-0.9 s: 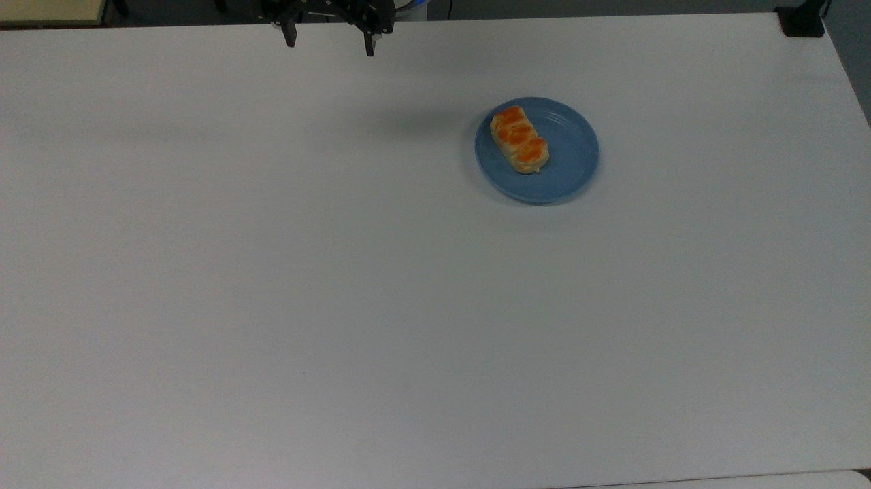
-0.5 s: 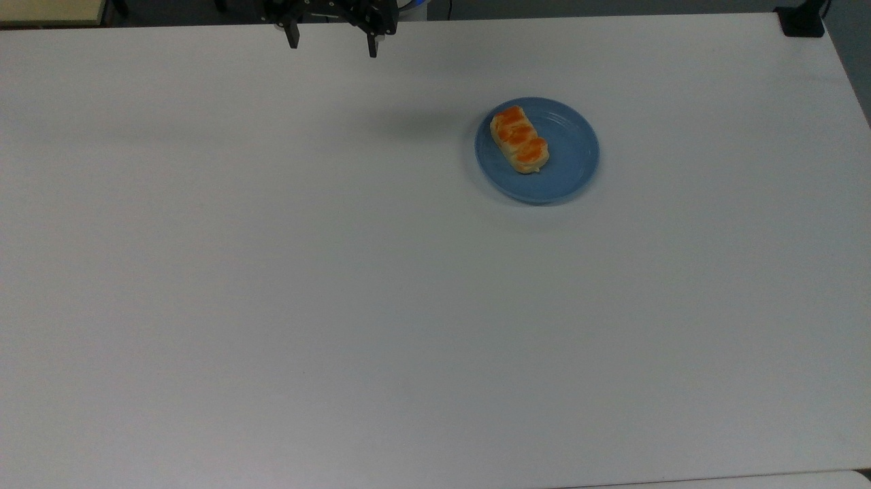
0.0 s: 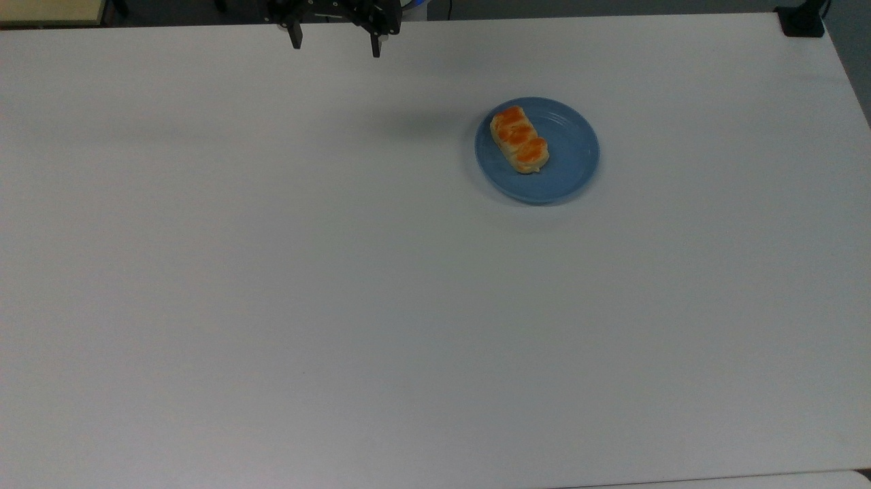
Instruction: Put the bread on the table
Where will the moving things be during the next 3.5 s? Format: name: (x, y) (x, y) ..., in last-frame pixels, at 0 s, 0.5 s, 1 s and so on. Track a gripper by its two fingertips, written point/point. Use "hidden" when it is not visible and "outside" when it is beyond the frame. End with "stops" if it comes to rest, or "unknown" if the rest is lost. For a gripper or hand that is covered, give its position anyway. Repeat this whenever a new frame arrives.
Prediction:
toasted bread roll: (520, 140) (520, 140) (520, 140) (521, 139) (520, 132) (420, 135) (371, 148) (370, 155)
robot gripper: (297, 49)/(377, 57) (417, 78)/(491, 75) (499, 123)/(561, 110) (512, 149)/(554, 130) (508, 147)/(541, 127) (405, 144)/(438, 129) (351, 155)/(394, 144) (335, 141)/(398, 137)

